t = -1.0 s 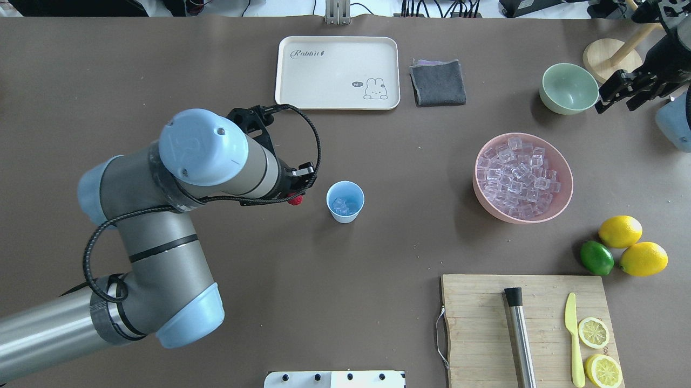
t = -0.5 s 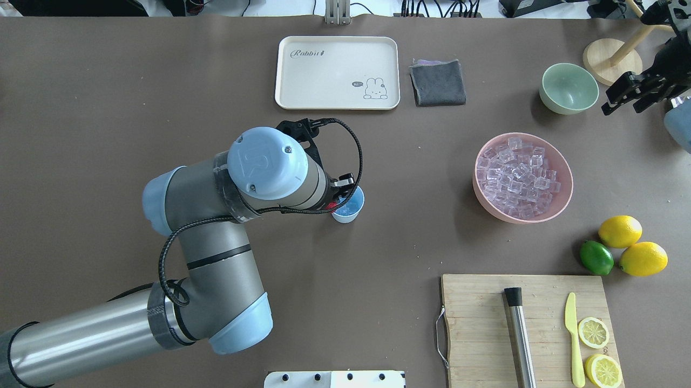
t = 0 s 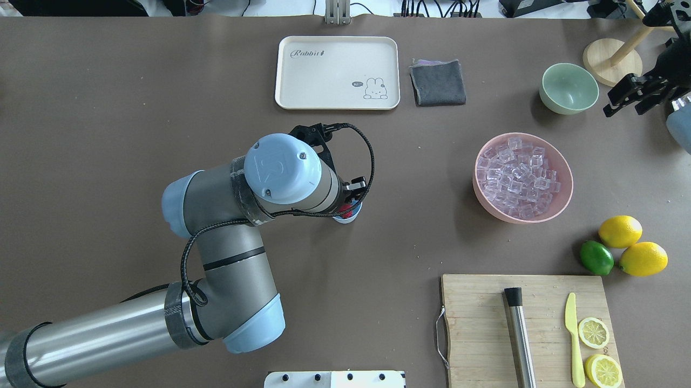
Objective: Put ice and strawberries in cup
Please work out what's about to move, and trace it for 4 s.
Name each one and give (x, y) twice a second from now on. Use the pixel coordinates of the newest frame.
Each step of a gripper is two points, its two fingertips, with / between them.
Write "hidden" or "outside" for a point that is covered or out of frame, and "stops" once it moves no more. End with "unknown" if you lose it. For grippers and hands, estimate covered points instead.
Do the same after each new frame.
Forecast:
robot's left gripper: (332, 207)/(348, 202) (312, 197)/(352, 184) (217, 158)/(262, 155) (85, 125)/(131, 134) outside outside outside outside outside
robot's right gripper: (608, 113)/(638, 111) (609, 114)/(639, 111) (648, 119)/(678, 114) outside outside outside outside outside outside

